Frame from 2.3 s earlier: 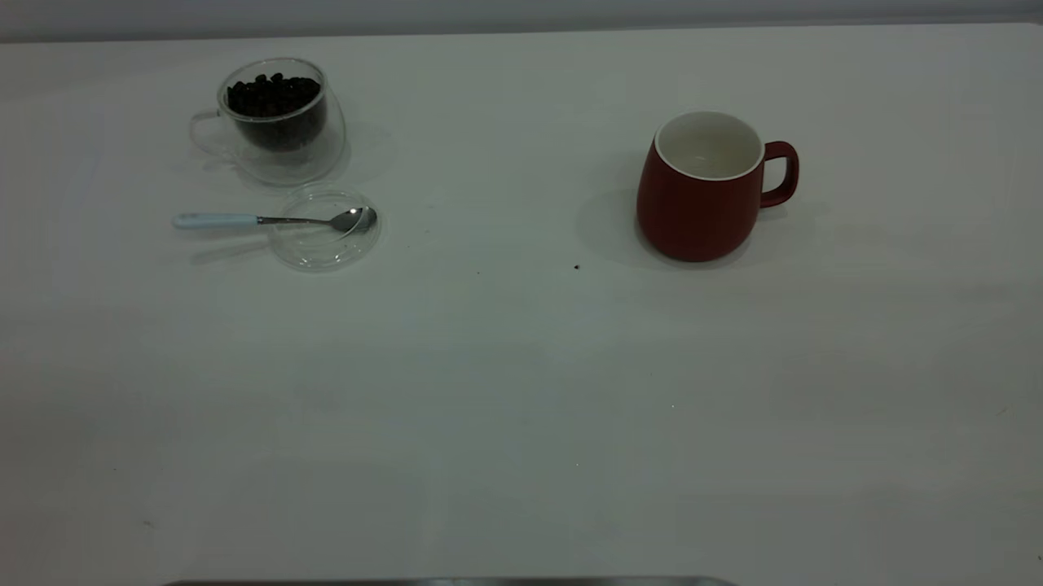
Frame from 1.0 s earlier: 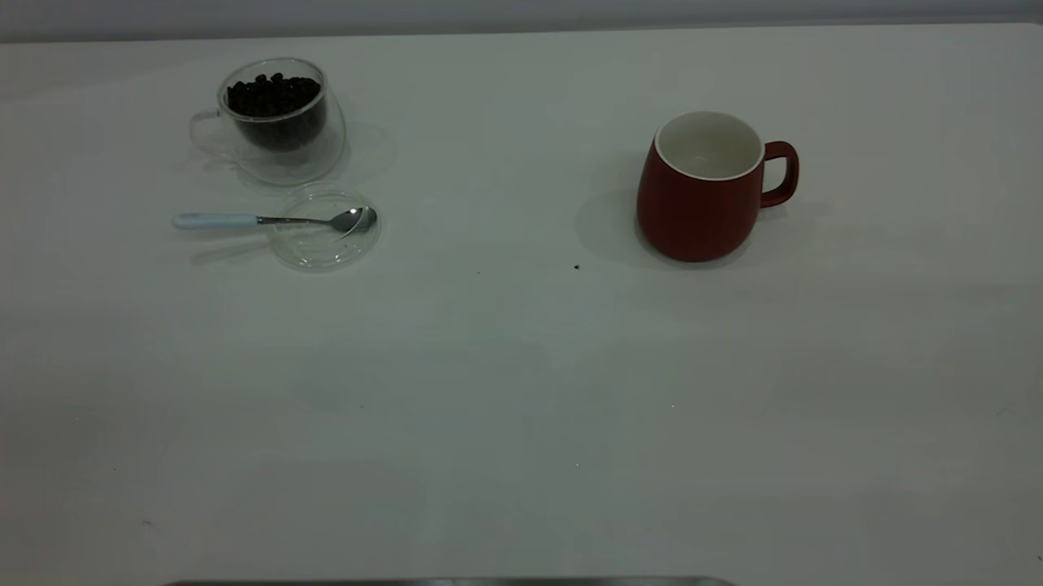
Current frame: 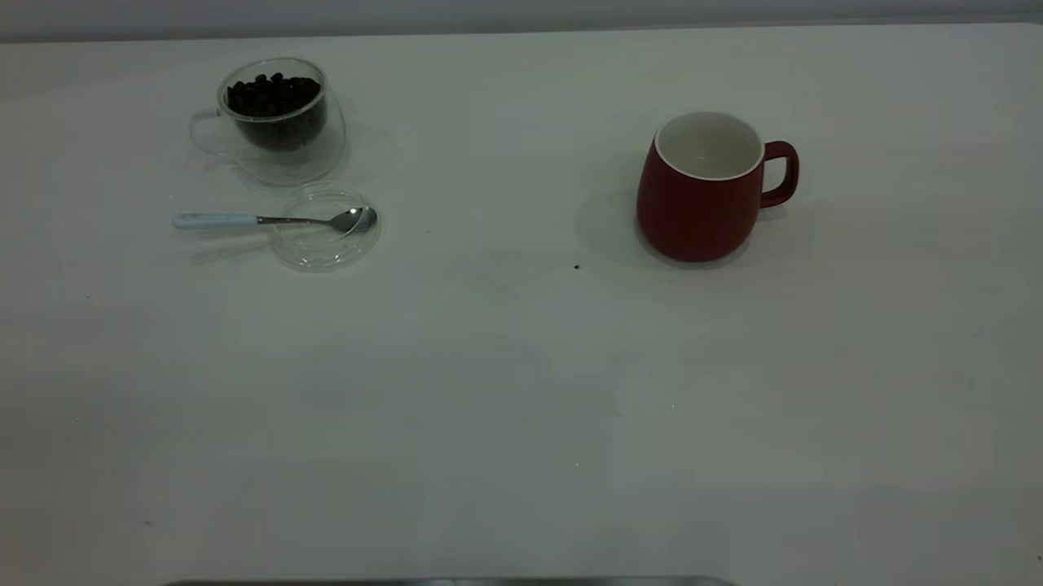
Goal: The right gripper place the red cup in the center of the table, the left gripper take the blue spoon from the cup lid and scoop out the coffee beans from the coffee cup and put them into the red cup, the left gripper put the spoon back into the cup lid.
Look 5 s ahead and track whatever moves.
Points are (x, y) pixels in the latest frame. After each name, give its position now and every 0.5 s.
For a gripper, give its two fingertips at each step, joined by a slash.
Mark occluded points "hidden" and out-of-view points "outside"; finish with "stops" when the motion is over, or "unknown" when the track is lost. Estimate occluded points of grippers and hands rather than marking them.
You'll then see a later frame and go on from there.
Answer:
red cup: (706, 186) (706, 186) (706, 186) (706, 186) (706, 186) (628, 201) (540, 205) (524, 204) stops
robot's right gripper: outside outside (999, 169)/(1029, 105) (893, 184)/(908, 126) (805, 190)/(810, 132) (696, 212)/(698, 151) (590, 216)/(609, 157) (563, 138)/(598, 86) outside outside outside

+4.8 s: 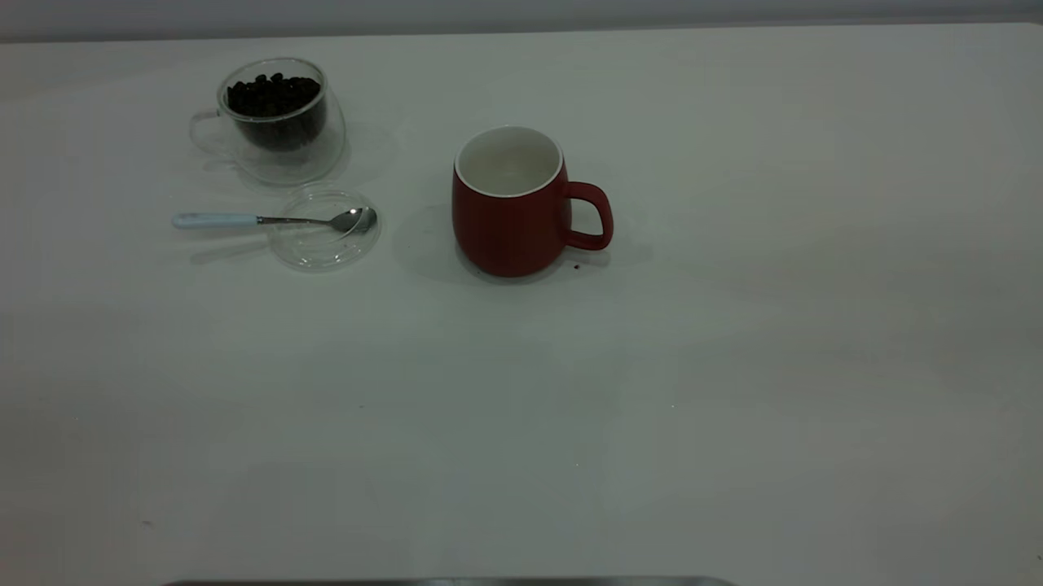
robot's left gripper: outside outside outside outside outside outside outside outside (19, 98)/(35, 52) (81, 215)/(103, 180) (145, 237)/(160, 197)

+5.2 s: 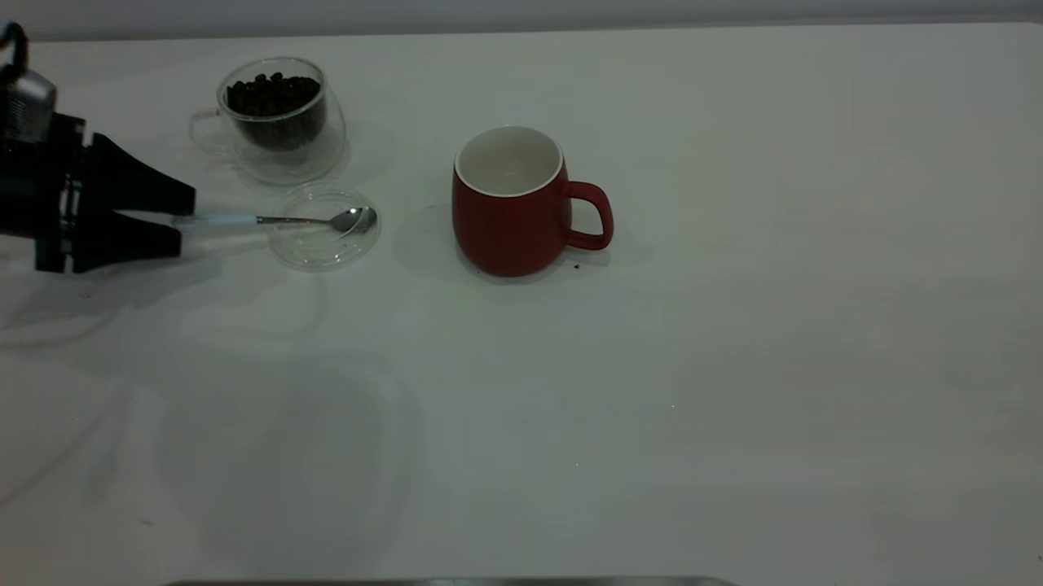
robot's left gripper: (172, 246)/(186, 205) (212, 245)/(226, 206) (208, 241)/(226, 206) (207, 239)/(225, 208) (210, 202)/(223, 173) (207, 229)/(221, 196) (204, 236)/(220, 198) (204, 246)/(219, 205) (206, 240)/(218, 208) (214, 211)/(217, 202) (212, 217)/(215, 207)

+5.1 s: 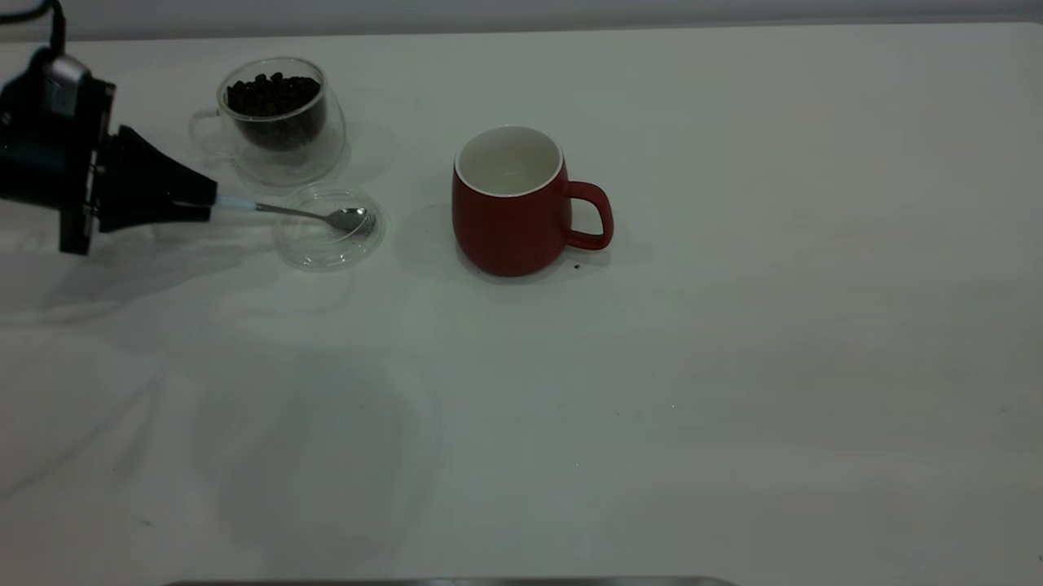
blue-handled spoon: (275, 210) (230, 152) (184, 94) (169, 61) (202, 64) (219, 88) (214, 96) (190, 98) (183, 93) stops
glass cup of coffee beans: (279, 120) (279, 120) (279, 120) (279, 120) (279, 120) (279, 120) (271, 122) (252, 125) (243, 116) stops
small portion of coffee beans: (274, 96) (274, 96) (274, 96) (274, 96) (274, 96) (274, 96) (267, 98) (248, 99) (238, 90) stops
robot's left gripper: (206, 212)/(209, 201) (149, 146)/(152, 135) (91, 6)/outside (84, 38)/(90, 34) (137, 33)/(144, 31) (164, 86)/(171, 79) (155, 87)/(162, 77) (129, 89)/(136, 79) stops

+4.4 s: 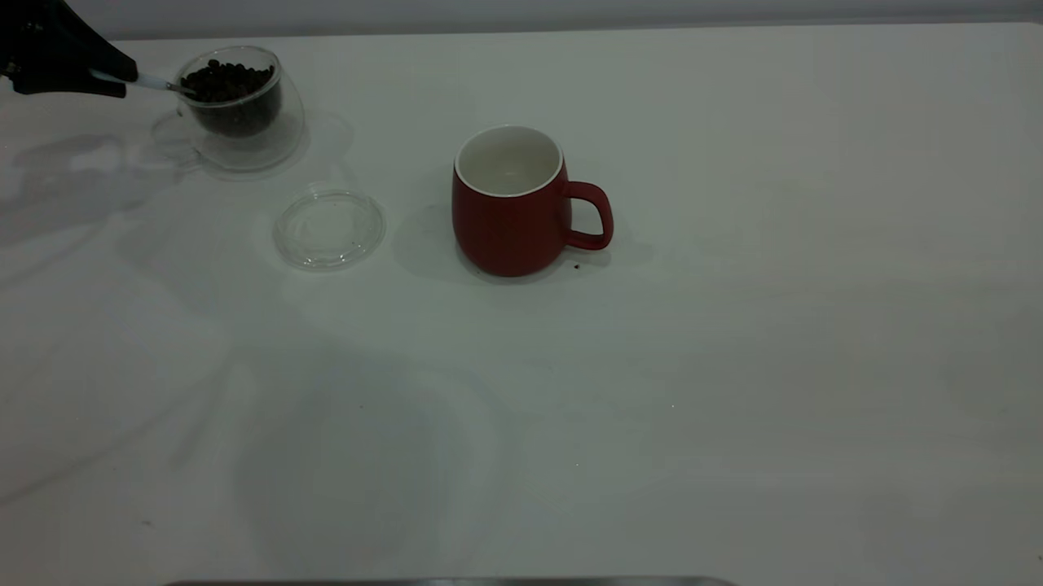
blue-handled spoon: (178, 88) (183, 92) (191, 81) (192, 81) (156, 86) (139, 86) (129, 78) (132, 55) (135, 32) (137, 6) (137, 5)
robot's left gripper: (119, 82)/(126, 72) (123, 85)/(131, 75) (132, 75)/(139, 64) (134, 75)/(140, 64) (96, 80)/(101, 68) (78, 82)/(83, 71) (67, 76)/(71, 65) (72, 54)/(76, 43) (72, 52)/(75, 40) (65, 15)/(66, 1) (65, 12)/outside

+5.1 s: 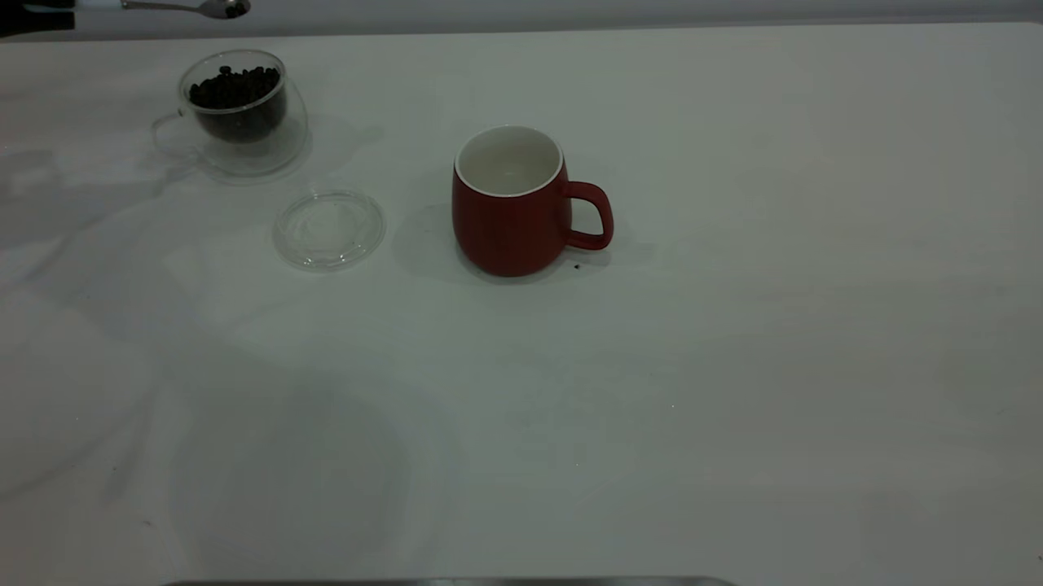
blue-handled spoon: (137, 5) (137, 21) (127, 63) (146, 77) (165, 91) (153, 77) (152, 81) (149, 65) (142, 60) (178, 67) (262, 72)
small portion of coffee beans: (238, 88) (238, 88) (238, 88) (240, 90) (243, 93) (238, 80) (238, 79) (238, 60) (230, 54) (267, 63) (349, 73)
robot's left gripper: (65, 12)/outside (65, 24)/(66, 10) (57, 62)/(60, 51) (93, 84)/(98, 74) (100, 92)/(104, 80) (88, 78)/(91, 65) (86, 104)/(88, 90) (81, 73)/(81, 59) (75, 70)/(74, 55) (117, 76)/(117, 62) (199, 77)/(201, 63)

